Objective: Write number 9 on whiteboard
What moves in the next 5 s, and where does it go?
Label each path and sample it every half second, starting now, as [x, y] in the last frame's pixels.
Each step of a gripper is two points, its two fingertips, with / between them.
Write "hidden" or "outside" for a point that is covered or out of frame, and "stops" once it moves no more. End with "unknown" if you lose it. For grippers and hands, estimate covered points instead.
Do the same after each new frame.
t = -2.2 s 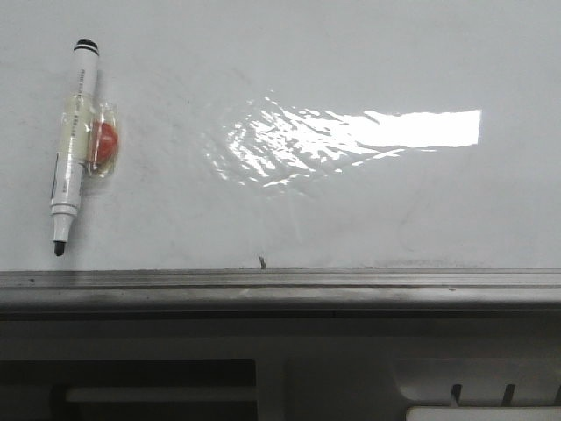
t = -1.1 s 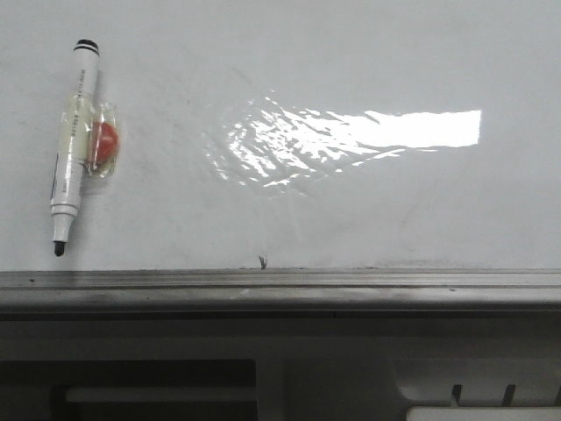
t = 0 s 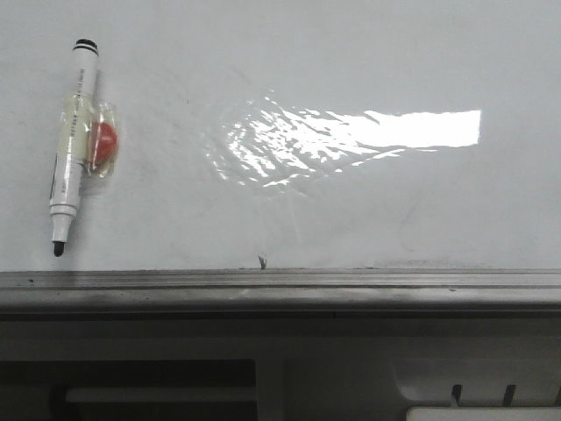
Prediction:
white marker with taped red magnet: [77, 146] [77, 146] [77, 146] [77, 146] [77, 146] [81, 141] [93, 134] [128, 121] [146, 102] [153, 91] [177, 89]
left black gripper: outside outside outside outside [69, 167]/[37, 145] [92, 187]/[60, 173] [91, 190]/[60, 172] [103, 191]/[78, 151] [118, 172]/[94, 127] [124, 163]/[100, 115] [128, 167]/[110, 116]
right black gripper: outside outside outside outside outside outside outside outside [182, 42]/[283, 56] [181, 43]/[248, 56] [190, 45]/[237, 56]

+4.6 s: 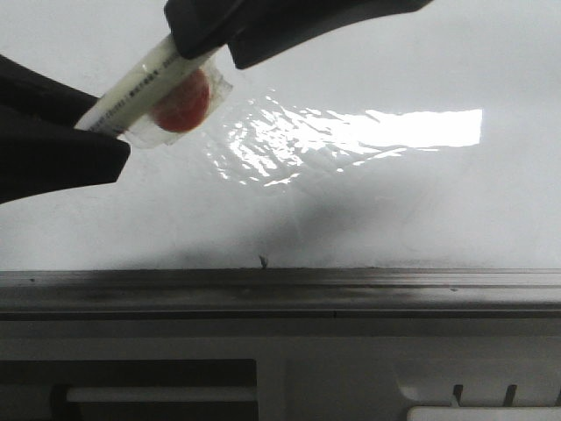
white marker with taped red magnet: [153, 89] [183, 89] [272, 35] [270, 10] [277, 4] [285, 3] [257, 59] [206, 109] [190, 116] [190, 121] [118, 146]
left black gripper: [124, 163]/[99, 115] [130, 168]/[113, 117] outside outside outside outside outside [114, 106]/[78, 67] [170, 157]/[135, 115] [195, 167]/[162, 133] [132, 172]/[96, 120]
right black gripper: [181, 44]/[236, 56] [192, 45]/[237, 56] [282, 0]/[323, 7] outside outside outside outside [205, 52]/[251, 68] [187, 54]/[236, 70] [187, 54]/[236, 70] [172, 55]/[251, 81]

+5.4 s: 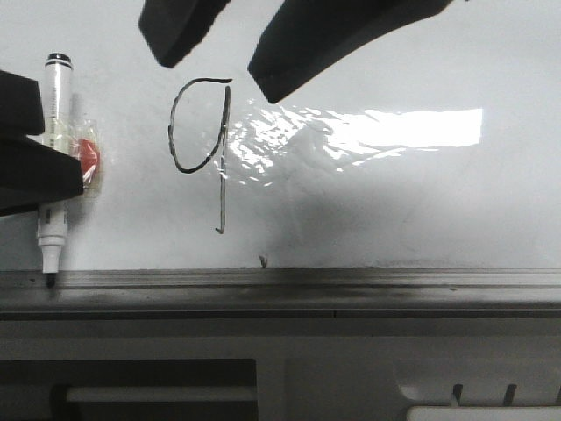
white marker with taped red magnet: [60, 166] [69, 165] [80, 164] stops
left black gripper: [82, 176]/[42, 109] [93, 176]/[53, 112] [105, 175]/[60, 114] outside outside outside outside outside outside outside outside
right black gripper: [160, 57]/[264, 89] [164, 61]/[266, 93] [168, 68]/[270, 98] outside outside outside outside outside outside outside outside

